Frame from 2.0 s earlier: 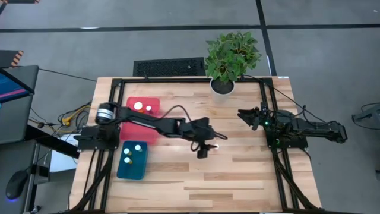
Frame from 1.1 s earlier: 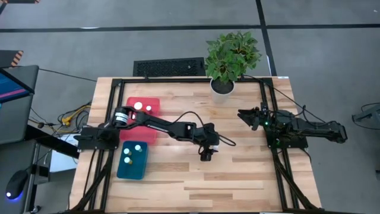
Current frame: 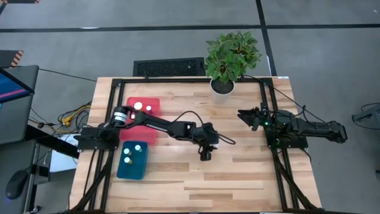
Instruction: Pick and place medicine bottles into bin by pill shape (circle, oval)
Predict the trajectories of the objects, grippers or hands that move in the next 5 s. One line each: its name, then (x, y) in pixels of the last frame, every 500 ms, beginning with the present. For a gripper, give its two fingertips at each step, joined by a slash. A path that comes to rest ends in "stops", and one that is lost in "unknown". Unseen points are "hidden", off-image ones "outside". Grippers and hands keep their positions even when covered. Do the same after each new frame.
small white-capped medicine bottle: (213, 145) hidden (139, 140) (132, 156) (135, 160) stops
robot's left gripper: (216, 144)/(216, 149) (196, 125)/(197, 130) (150, 129)/(153, 135) (134, 155)/(137, 159) (137, 155)/(140, 159) (137, 156)/(141, 159) (136, 156)/(140, 160) (136, 156)/(140, 160) (135, 157)/(141, 162) (136, 156)/(142, 163) (135, 142)/(138, 149)

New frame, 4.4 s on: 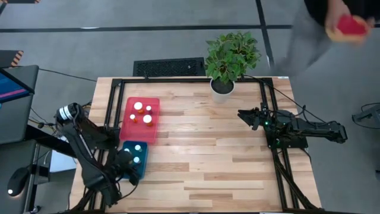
robot's left gripper: (135, 158)/(141, 163) (136, 144)/(139, 152) (131, 124)/(134, 131) (128, 119)/(127, 123) (104, 151)/(91, 160) (117, 134)/(108, 142) (131, 145)/(123, 153) (138, 149)/(132, 158) (130, 161)/(123, 169) (134, 159)/(128, 167) (135, 158)/(129, 166)
robot's right gripper: (238, 114)/(239, 111) (238, 113)/(239, 111) (242, 112)/(241, 106) (239, 116)/(239, 110) (239, 115)/(239, 109) (241, 113)/(241, 106) (238, 119)/(238, 111) (237, 120)/(238, 112) stops

